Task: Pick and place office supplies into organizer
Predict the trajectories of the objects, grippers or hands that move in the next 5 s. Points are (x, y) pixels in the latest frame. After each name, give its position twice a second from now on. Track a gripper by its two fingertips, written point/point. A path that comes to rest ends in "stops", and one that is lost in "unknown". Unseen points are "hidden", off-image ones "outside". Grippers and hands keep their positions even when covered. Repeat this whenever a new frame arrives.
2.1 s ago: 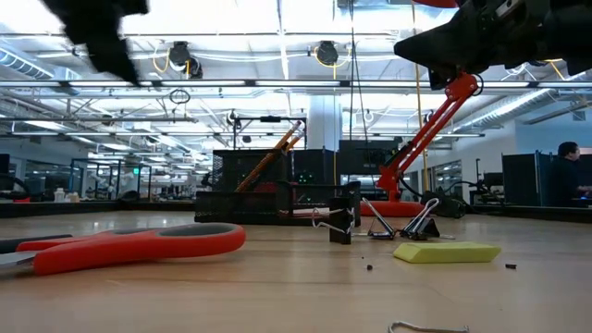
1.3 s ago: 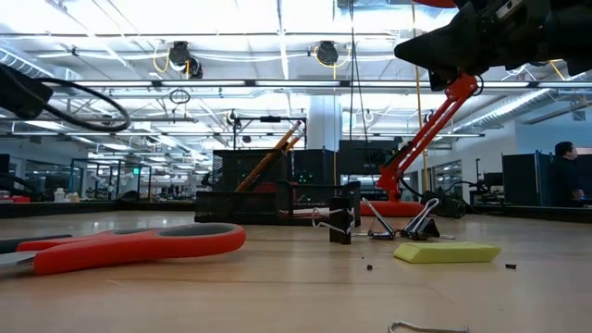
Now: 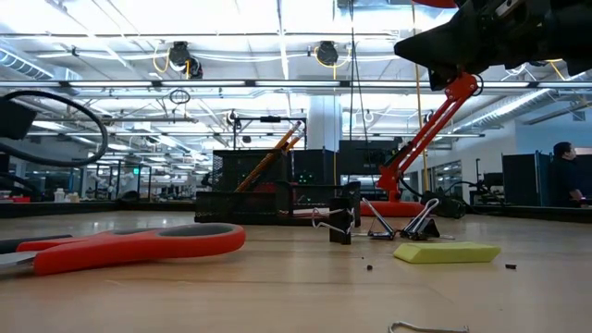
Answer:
black pen: hidden (102, 133) (169, 95) (232, 41) (241, 75) (254, 113) (255, 136) (256, 154) (256, 154) (253, 162) (250, 172)
robot's left gripper: outside (43, 201)/(41, 201) (200, 57)/(200, 56) (246, 30)/(247, 29) (245, 72)/(245, 71) (260, 99)/(260, 98) (262, 131)/(263, 131) (263, 149)/(263, 149) (262, 152)/(262, 151) (262, 144)/(261, 142) (208, 68)/(207, 67)

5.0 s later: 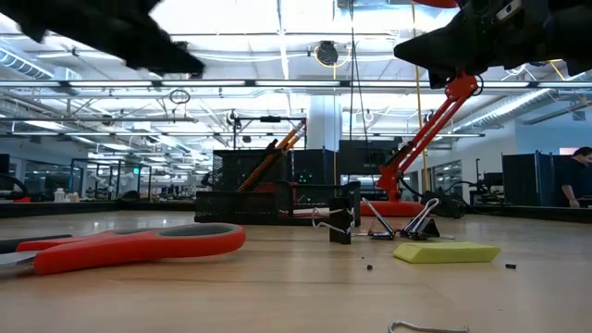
black pen: (11, 245) (11, 245) (11, 245) (11, 245) (11, 245) (11, 245) (11, 245) (11, 245) (10, 244) (38, 210) (168, 79)
red-handled scissors: (111, 250) (111, 250) (111, 250) (111, 250) (111, 250) (111, 250) (111, 250) (111, 250) (111, 250) (114, 250) (124, 251)
robot's left gripper: (208, 68)/(207, 67) (140, 93)/(139, 93) (142, 170)/(142, 169) (161, 147)/(160, 147) (143, 150)/(140, 148) (78, 174)/(57, 158) (21, 190)/(3, 159) (18, 247)/(17, 236) outside (43, 256)/(40, 257) (203, 38)/(203, 38)
robot's right gripper: (396, 50)/(396, 50) (397, 54)/(396, 54) (397, 57)/(397, 57) (406, 73)/(405, 73) (396, 94)/(387, 104) (397, 60)/(391, 65) (392, 77)/(390, 79) (390, 66)/(388, 68) stops

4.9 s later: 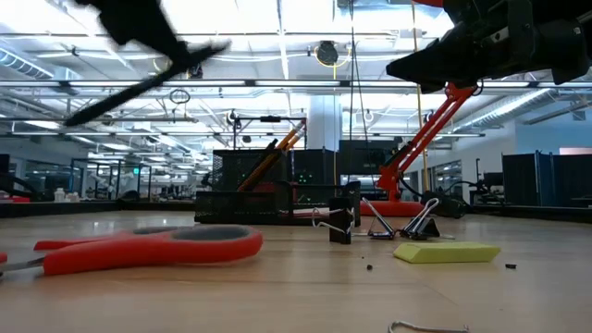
black pen: (146, 85) (255, 56) (261, 95) (263, 134) (257, 159) (251, 171) stops
robot's left gripper: (185, 70)/(185, 70) (266, 31)/(266, 31) (266, 75)/(266, 75) (271, 120)/(271, 119) (270, 147)/(270, 147) (272, 148)/(270, 147) (234, 68)/(229, 63) (180, 59)/(179, 58) (179, 70)/(178, 70) (182, 80)/(180, 79) (181, 80)/(180, 79)
robot's right gripper: (390, 65)/(388, 67) (390, 63)/(388, 64) (391, 63)/(389, 65) (391, 62)/(389, 63) (391, 62)/(389, 63) (391, 61)/(389, 63) (392, 68)/(390, 70) (393, 75)/(391, 77) (395, 98)/(390, 101) (411, 139)/(403, 152) (438, 146)/(436, 160)

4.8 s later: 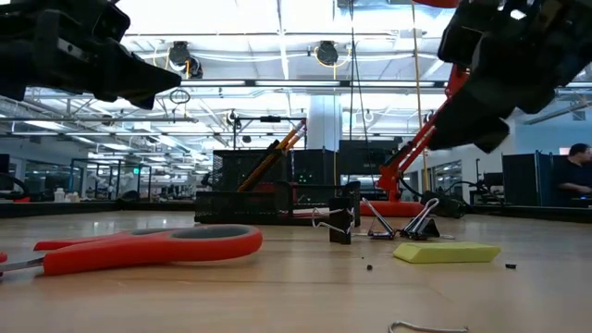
black binder clip: (421, 223) (421, 223) (421, 223) (421, 223) (421, 223) (421, 223) (420, 221) (381, 142) (318, 105) (266, 151) (235, 155)
robot's right gripper: (427, 125)/(423, 142) (435, 172)/(437, 183) (429, 181)/(433, 196) (426, 177)/(430, 193) (420, 203)/(426, 218) (405, 195)/(410, 209) (411, 204)/(412, 207) (389, 137)/(389, 138) (324, 69)/(324, 69) (272, 134)/(272, 134) (244, 137)/(244, 137)

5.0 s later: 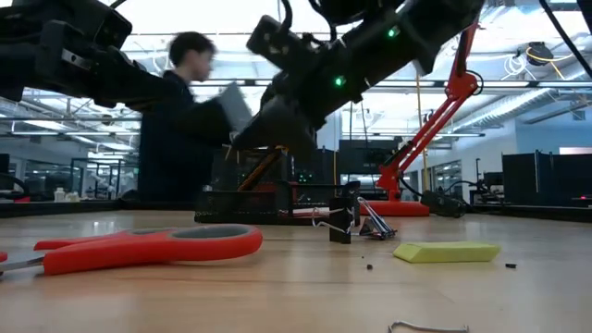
black binder clip: (235, 155) (242, 167) (247, 179) (250, 192) (253, 205) (256, 206) stops
robot's left gripper: (182, 91)/(180, 90) (182, 91)/(180, 90) (183, 92)/(181, 90) (183, 93)/(180, 92) (182, 95)/(180, 94) (181, 98)/(179, 96) (181, 99)/(179, 98) (180, 104)/(178, 103) stops
robot's right gripper: (244, 137)/(244, 137) (249, 150)/(249, 150) (257, 159)/(257, 159) (260, 179)/(260, 179) (257, 182)/(261, 173) (268, 75)/(269, 71) (354, 130)/(341, 134) (364, 168)/(351, 173) (368, 184)/(354, 188) (364, 191)/(351, 195) (364, 210)/(362, 211)

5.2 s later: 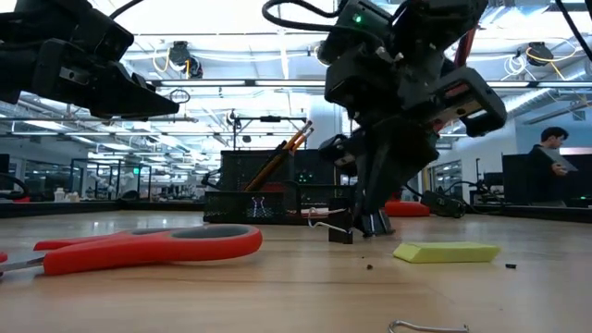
black binder clip: (374, 220) (290, 92) (244, 139) (238, 175) (244, 192) (243, 200) stops
robot's left gripper: (179, 108)/(177, 107) (180, 108)/(178, 107) (180, 107)/(178, 106) (181, 103)/(179, 102) (181, 102)/(179, 101) (181, 102)/(179, 101) (181, 102)/(179, 101) (181, 102)/(179, 101) (174, 113)/(172, 112) (179, 98)/(175, 97) (273, 120)/(270, 119)
robot's right gripper: (359, 199)/(358, 199) (293, 62)/(293, 62) (251, 116)/(251, 116) (235, 144)/(235, 144) (245, 164)/(245, 164) (244, 179)/(245, 178) (245, 177)/(250, 171) (251, 71)/(256, 68) (292, 93)/(292, 92) (345, 42)/(345, 42) (406, 22)/(406, 22)

